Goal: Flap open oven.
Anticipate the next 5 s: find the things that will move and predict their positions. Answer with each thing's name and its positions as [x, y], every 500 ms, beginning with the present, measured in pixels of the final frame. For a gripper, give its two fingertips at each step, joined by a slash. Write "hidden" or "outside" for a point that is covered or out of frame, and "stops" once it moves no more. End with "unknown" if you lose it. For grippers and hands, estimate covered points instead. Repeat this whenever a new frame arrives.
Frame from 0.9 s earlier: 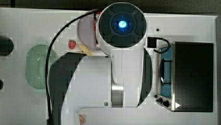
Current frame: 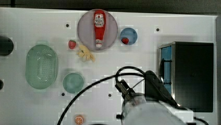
blue oven door with black handle: [166, 72] [166, 72] [166, 72] [166, 72] [166, 72] [166, 72] [166, 72] [166, 72] [162, 72] [156, 71] [149, 71]
gripper: [137, 104]/[124, 87] [128, 97]/[123, 90] [143, 91]/[137, 86] [165, 84]/[158, 81] [173, 80]/[167, 78] [171, 76]/[165, 75] [172, 73]/[167, 73] [171, 73]/[165, 73] [165, 72]/[160, 72] [150, 71]/[145, 71] [138, 72]/[134, 72]

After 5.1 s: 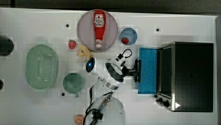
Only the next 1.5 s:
gripper: [137, 73]/[133, 74] [134, 75]/[131, 75] [132, 74]/[127, 73] [119, 63]/[114, 59]

